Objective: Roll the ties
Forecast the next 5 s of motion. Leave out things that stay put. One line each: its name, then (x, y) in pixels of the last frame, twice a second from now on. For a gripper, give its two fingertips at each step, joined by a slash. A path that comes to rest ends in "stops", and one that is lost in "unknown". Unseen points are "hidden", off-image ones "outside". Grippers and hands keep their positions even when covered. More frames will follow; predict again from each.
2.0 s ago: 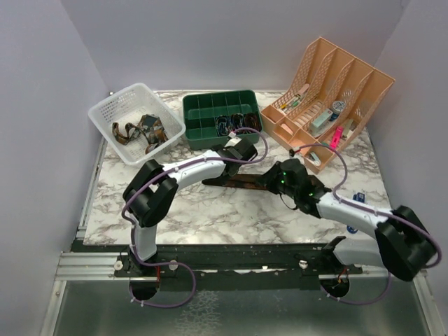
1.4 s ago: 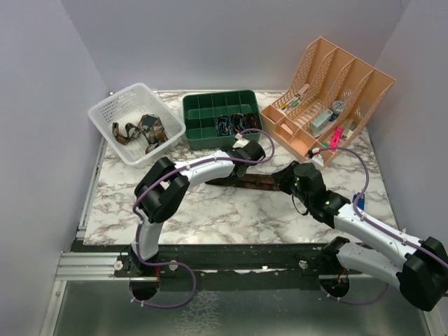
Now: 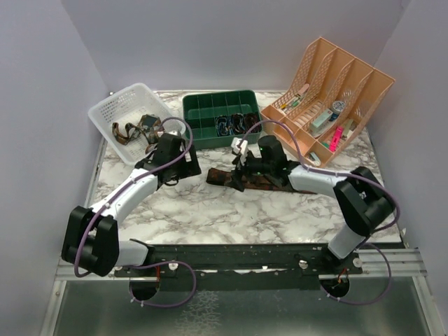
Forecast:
dark brown patterned tie: (257, 182) (257, 182) (257, 182) (255, 183) (251, 184) (249, 184) (246, 185) stops
robot's left gripper: (178, 175)/(199, 170) (172, 174)/(194, 168) (172, 174)/(194, 168) (173, 174)/(195, 168) (170, 175)/(191, 168) (164, 177)/(185, 169) (164, 179)/(185, 170) (167, 187)/(187, 178) (169, 185)/(188, 177) (171, 186)/(189, 178) (182, 187)/(199, 181)
robot's right gripper: (224, 184)/(231, 164) (214, 189)/(214, 168) (212, 188)/(213, 168) (212, 186)/(213, 172) (205, 190)/(205, 179) (195, 199)/(196, 179) (203, 184)/(211, 164) (214, 171)/(219, 170) (207, 182)/(213, 182) (207, 187)/(212, 187) (208, 186)/(214, 186)

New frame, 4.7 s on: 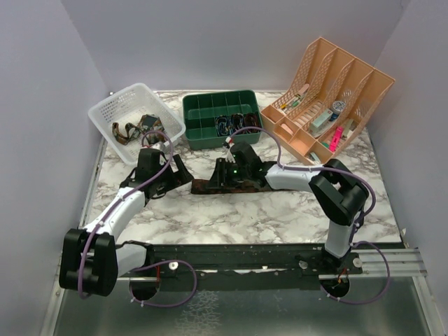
dark brown patterned tie: (244, 185) (244, 185) (244, 185) (244, 185) (244, 185) (242, 183) (241, 181) (242, 178) (249, 177) (258, 177) (267, 177)
robot's left gripper: (174, 185)/(193, 177) (186, 189)/(201, 182) (192, 185)/(205, 181) (193, 184)/(206, 180) (195, 184)/(204, 181) (199, 183)/(200, 182) (191, 176)/(192, 176) (194, 172)/(194, 172) (202, 171)/(202, 171) (212, 171)/(212, 171) (225, 173)/(227, 174)
robot's right gripper: (207, 187)/(212, 187) (209, 187)/(214, 187) (210, 187)/(216, 187) (210, 185)/(216, 185) (211, 186)/(217, 186) (210, 185)/(217, 186) (218, 171)/(227, 172) (232, 172)/(241, 173) (243, 175)/(251, 177) (266, 170)/(273, 173) (289, 167)/(295, 172)

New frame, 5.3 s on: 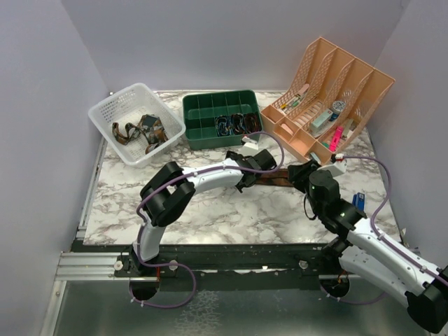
dark brown patterned tie: (270, 177) (265, 176) (251, 176) stops
robot's left gripper: (222, 173)/(235, 176) (228, 167)/(249, 170) (191, 167)/(213, 162) (185, 174)/(205, 167) (194, 169)/(212, 164) (198, 174)/(214, 170) (200, 172)/(216, 169) (205, 173)/(219, 172) (211, 174)/(223, 174) (215, 170)/(224, 171) (218, 171)/(222, 171)
robot's right gripper: (291, 166)/(298, 171) (289, 167)/(297, 172) (251, 164)/(257, 164) (224, 168)/(229, 168) (225, 172)/(229, 172) (226, 174)/(231, 174) stops

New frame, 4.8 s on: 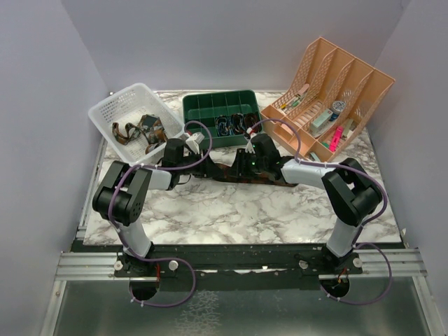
dark brown patterned tie: (251, 176) (250, 175) (240, 172) (233, 171) (230, 170) (230, 171) (231, 175) (231, 177) stops
robot's left gripper: (217, 170)/(223, 171) (221, 171)/(221, 171) (211, 171)/(211, 171) (198, 172)/(198, 172) (195, 171)/(195, 171) (194, 170)/(194, 170) (195, 167)/(195, 167) (195, 168)/(195, 168) (196, 168)/(196, 168) (196, 167)/(196, 167) (202, 167)/(203, 167)
robot's right gripper: (228, 174)/(233, 174) (228, 174)/(234, 174) (236, 162)/(243, 162) (241, 161)/(249, 160) (245, 168)/(252, 167) (247, 174)/(253, 173) (246, 185)/(253, 185) (225, 165)/(228, 166) (206, 170)/(209, 171) (205, 170)/(208, 171) (210, 170)/(214, 171)

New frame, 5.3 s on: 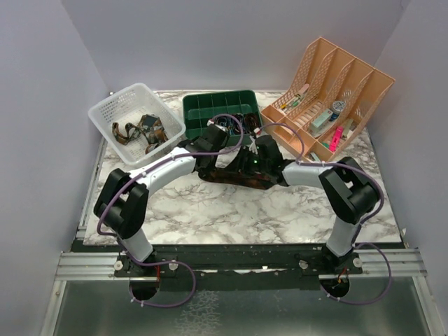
robot's left gripper: (205, 166)/(205, 167) (215, 168)/(215, 168) (213, 167)/(213, 167) (211, 167)/(211, 167) (209, 167)/(209, 167) (207, 165)/(207, 165) (216, 168)/(216, 168) (220, 172)/(228, 176) (225, 166)/(241, 171) (202, 159)/(220, 160) (191, 160)/(209, 159)
robot's right gripper: (225, 170)/(229, 172) (256, 169)/(262, 171) (268, 167)/(273, 169) (252, 179)/(255, 180) (251, 179)/(254, 179) (252, 179)/(254, 179) (250, 180)/(253, 181) (250, 180)/(253, 181) (250, 180)/(253, 181) (247, 178)/(251, 179) (233, 165)/(237, 165)

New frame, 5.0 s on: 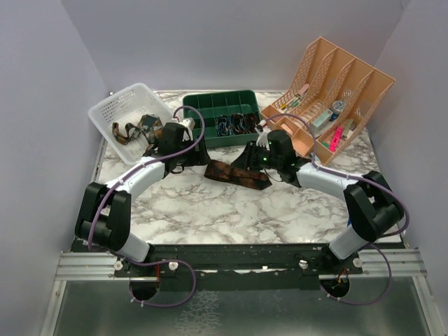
robot's left gripper: (192, 160)/(209, 159) (197, 161)/(213, 162) (200, 166)/(215, 167) (204, 167)/(217, 169) (208, 162)/(219, 165) (211, 166)/(220, 168) (215, 165)/(220, 166) stops
robot's right gripper: (231, 165)/(235, 165) (223, 170)/(227, 170) (226, 172)/(230, 172) (226, 173)/(230, 173) (227, 173)/(231, 174) (228, 173)/(232, 173) (228, 173)/(233, 173) (238, 160)/(244, 161) (254, 170)/(261, 170) (252, 178)/(258, 179) (243, 171)/(246, 172)

